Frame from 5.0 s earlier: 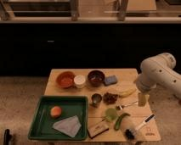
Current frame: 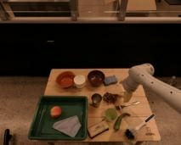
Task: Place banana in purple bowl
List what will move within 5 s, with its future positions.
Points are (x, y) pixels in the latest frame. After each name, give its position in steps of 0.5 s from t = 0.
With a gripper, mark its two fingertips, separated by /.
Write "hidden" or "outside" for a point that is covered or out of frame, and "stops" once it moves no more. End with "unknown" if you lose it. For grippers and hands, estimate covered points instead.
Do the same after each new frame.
robot's right gripper: (124, 101)/(120, 85) (123, 101)/(119, 85) (123, 101)/(119, 85) (123, 100)/(119, 84) (124, 99)/(119, 84) (128, 99)/(122, 83) (129, 99)/(123, 84) (130, 100)/(124, 85) (130, 100)/(124, 85) (131, 100)/(124, 85) (130, 99)/(125, 87)

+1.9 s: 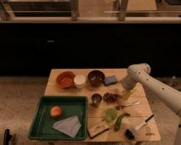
yellow banana: (127, 93) (127, 93) (127, 93) (127, 94) (127, 94) (127, 94) (128, 94) (127, 93) (127, 92) (127, 90) (127, 89)
robot's right gripper: (123, 100)/(119, 84) (128, 99)/(122, 83) (129, 99)/(123, 84) (130, 99)/(124, 85) (130, 99)/(124, 84) (130, 99)/(124, 85) (130, 99)/(125, 87) (131, 101)/(125, 86) (131, 101)/(124, 86) (131, 101)/(124, 87) (131, 101)/(125, 88)

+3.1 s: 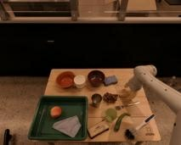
yellow banana: (128, 94) (127, 93) (127, 91) (127, 90) (127, 89) (127, 88) (127, 86) (127, 85) (127, 84) (127, 83) (126, 82)
robot's right gripper: (130, 99)/(125, 87) (131, 101)/(125, 86) (132, 101)/(125, 87) (132, 102)/(124, 87) (131, 101)/(125, 88) (130, 100)/(125, 89) (130, 100)/(125, 90) (130, 96)/(129, 93) (129, 90)/(128, 88) (127, 85)/(127, 84) (126, 83)/(125, 82)

